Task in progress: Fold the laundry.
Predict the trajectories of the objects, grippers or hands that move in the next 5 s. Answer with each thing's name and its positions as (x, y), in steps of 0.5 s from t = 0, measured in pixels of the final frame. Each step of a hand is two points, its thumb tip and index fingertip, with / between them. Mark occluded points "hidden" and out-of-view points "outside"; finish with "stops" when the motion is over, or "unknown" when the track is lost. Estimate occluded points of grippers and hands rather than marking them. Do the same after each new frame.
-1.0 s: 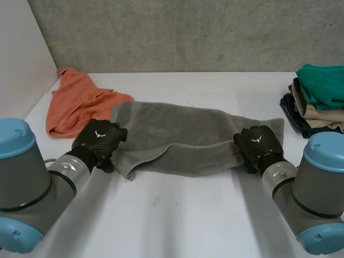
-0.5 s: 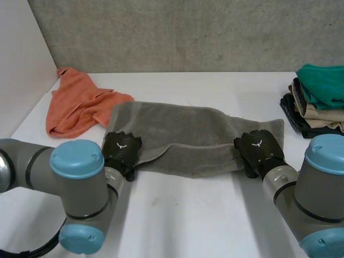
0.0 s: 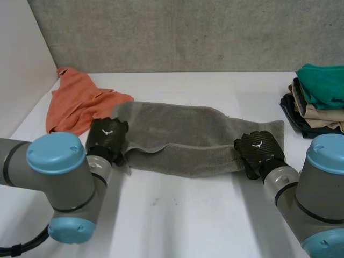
gray towel: (192, 140) (192, 141) (194, 144) (193, 146) (195, 147) (197, 147) (201, 145) (190, 54) (183, 91) (181, 140) (184, 152)
left black-gloved robot hand: (121, 162)/(126, 134) (120, 159)/(124, 138) (115, 162)/(120, 140) (109, 167)/(115, 145) (103, 166)/(111, 146) (98, 164)/(107, 147) (107, 133)/(114, 115) (83, 52)/(89, 33) (84, 105)/(91, 86) (86, 165)/(95, 147) (84, 174)/(94, 160)
right black-gloved robot hand: (251, 176)/(236, 147) (251, 182)/(235, 152) (267, 165)/(247, 122) (274, 181)/(251, 147) (291, 177)/(270, 150) (312, 165)/(294, 145) (296, 125)/(283, 108) (300, 51)/(292, 31) (289, 110)/(279, 89) (284, 169)/(272, 149) (296, 173)/(281, 154)

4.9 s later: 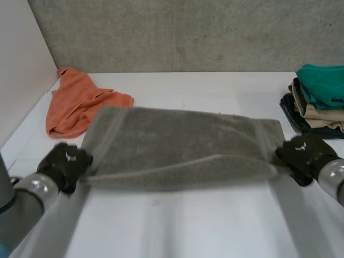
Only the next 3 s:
gray towel: (181, 148) (198, 169) (191, 37) (192, 141) (193, 143) (194, 144) (194, 146)
left black-gloved robot hand: (80, 178)/(90, 163) (102, 160)/(113, 147) (75, 17)/(81, 3) (101, 146)/(112, 123) (99, 147)/(110, 125) (98, 148)/(109, 127) (97, 149)/(107, 129)
right black-gloved robot hand: (293, 175)/(279, 156) (304, 164)/(289, 147) (316, 26)/(312, 6) (291, 175)/(274, 153) (286, 172)/(270, 152) (280, 170)/(266, 150) (275, 168)/(262, 149)

